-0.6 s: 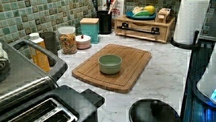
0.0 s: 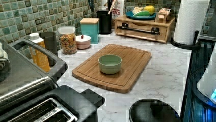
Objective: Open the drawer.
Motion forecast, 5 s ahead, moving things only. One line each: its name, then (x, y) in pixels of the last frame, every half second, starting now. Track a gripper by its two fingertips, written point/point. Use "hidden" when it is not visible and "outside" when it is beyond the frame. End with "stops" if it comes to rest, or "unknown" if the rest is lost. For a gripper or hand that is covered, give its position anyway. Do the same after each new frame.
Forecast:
black robot gripper: (92, 12)/(109, 10) (103, 16)/(115, 13) (114, 20)/(122, 16) (124, 22)/(130, 17) (128, 24)/(134, 18) (127, 26)/(133, 19) (135, 31)/(139, 24) (134, 32)/(140, 25) (132, 32)/(139, 26) (127, 31)/(134, 26) (127, 37)/(134, 30)

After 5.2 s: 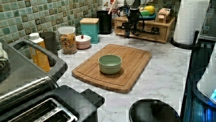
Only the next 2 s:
wooden drawer with black handle: (143, 29) (143, 29) (142, 30) (137, 34) (135, 36)
black robot gripper: (128, 38)/(135, 31) (128, 39)/(135, 33) (127, 40)/(134, 34) (117, 45)/(126, 40) (111, 48)/(121, 43)

